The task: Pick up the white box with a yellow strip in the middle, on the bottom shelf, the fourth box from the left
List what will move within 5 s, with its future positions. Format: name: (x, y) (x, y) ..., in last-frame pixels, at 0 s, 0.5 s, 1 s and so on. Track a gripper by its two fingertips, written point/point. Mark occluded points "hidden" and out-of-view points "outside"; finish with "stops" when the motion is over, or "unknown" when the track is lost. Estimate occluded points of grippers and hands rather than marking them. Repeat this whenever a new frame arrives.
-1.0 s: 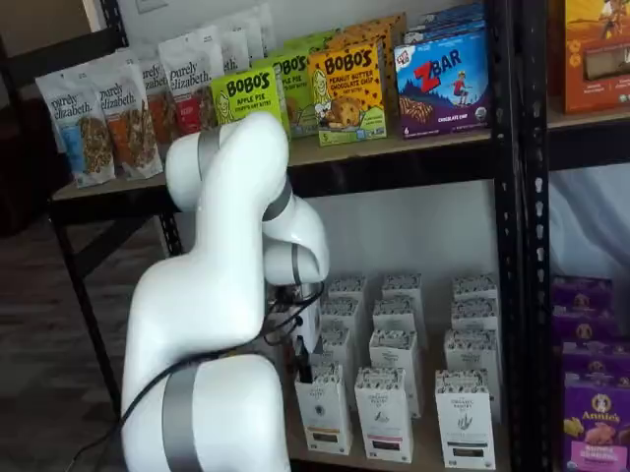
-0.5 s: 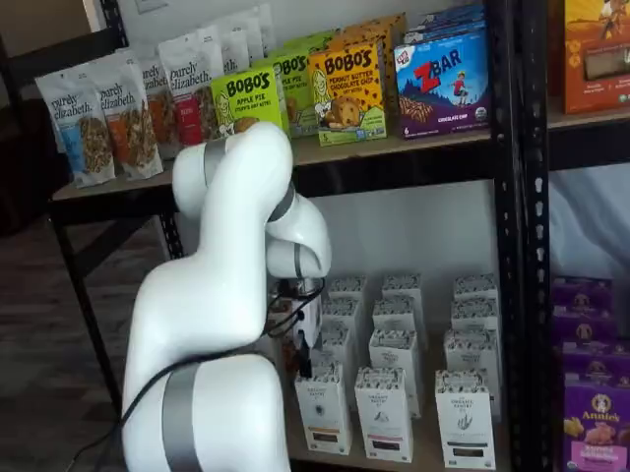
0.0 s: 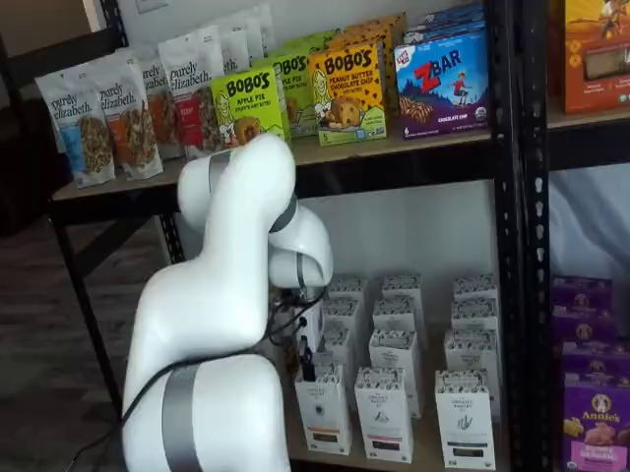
white box with yellow strip: (324, 409) (324, 409) (324, 409) (324, 409) (324, 409) (324, 409) (324, 409) (324, 407) (321, 408) (318, 414) (316, 423)
gripper: (309, 369)/(318, 343) (315, 375)/(323, 349) (316, 381)/(324, 354) (317, 386)/(325, 359) (317, 389)/(325, 362) (317, 388)/(323, 366) (317, 388)/(323, 366) (317, 385)/(322, 369) (316, 385)/(321, 369) (310, 389)/(315, 373) (304, 397)/(310, 380)

